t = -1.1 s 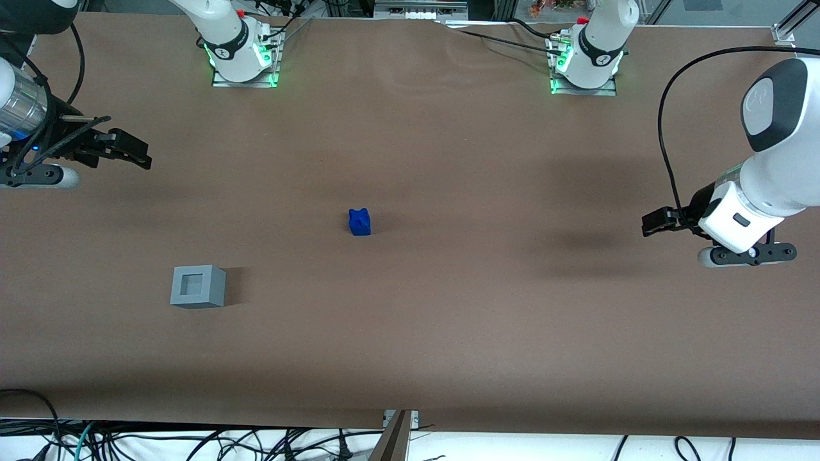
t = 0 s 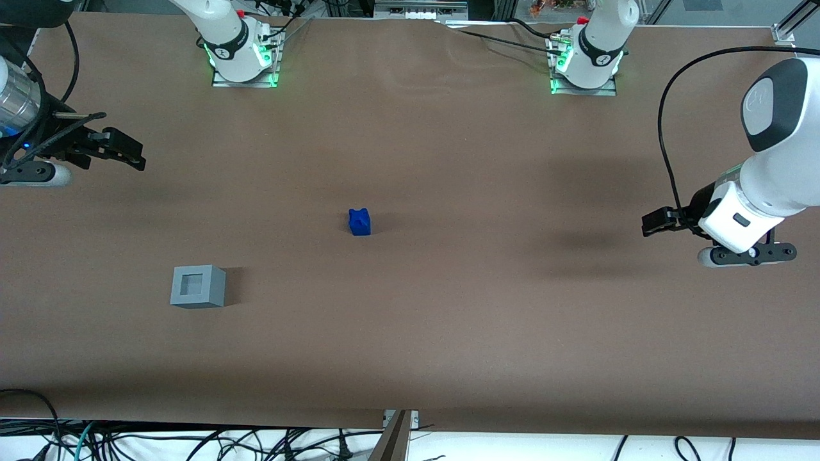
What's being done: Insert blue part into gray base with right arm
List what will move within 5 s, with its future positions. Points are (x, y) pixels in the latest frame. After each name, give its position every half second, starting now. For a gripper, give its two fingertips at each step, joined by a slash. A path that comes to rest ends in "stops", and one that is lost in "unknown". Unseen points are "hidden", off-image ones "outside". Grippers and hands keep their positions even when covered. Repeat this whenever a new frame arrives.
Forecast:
blue part: (360, 222) (360, 222) (360, 222) (360, 222) (360, 222) (360, 222) (360, 222) (360, 222) (339, 225) (312, 229) (285, 234)
gripper: (91, 165)/(141, 166) (89, 165)/(139, 166) (87, 164)/(137, 164) (97, 162)/(147, 162) (103, 164)/(152, 163) (180, 179)/(225, 180) (306, 207)/(345, 210) (339, 214)/(374, 215) (344, 217)/(375, 218) (350, 219)/(368, 220) (285, 229)/(305, 229)

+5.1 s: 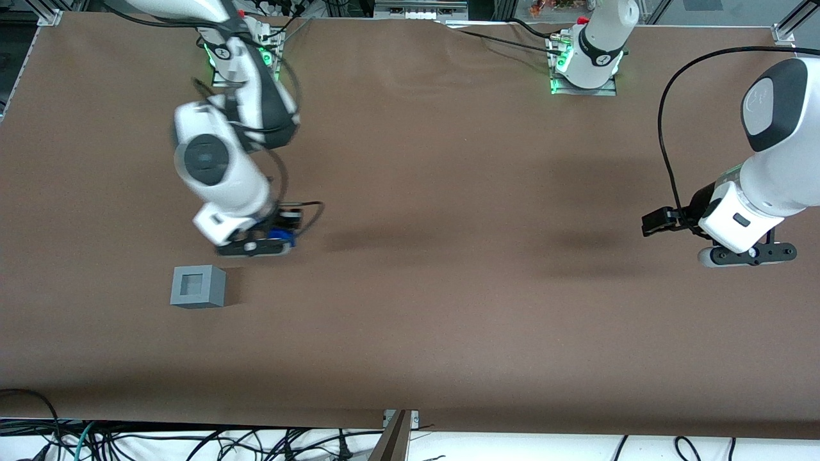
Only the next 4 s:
blue part: (281, 234) (220, 253) (175, 270) (181, 279) (185, 282) stops
gripper: (266, 231)/(287, 230) (156, 252)/(177, 251) (160, 268)/(180, 267) (167, 276)/(187, 275) (171, 279)/(191, 279) (169, 283)/(199, 282) (164, 280)/(201, 278) (115, 211)/(159, 206) (88, 174)/(134, 168)

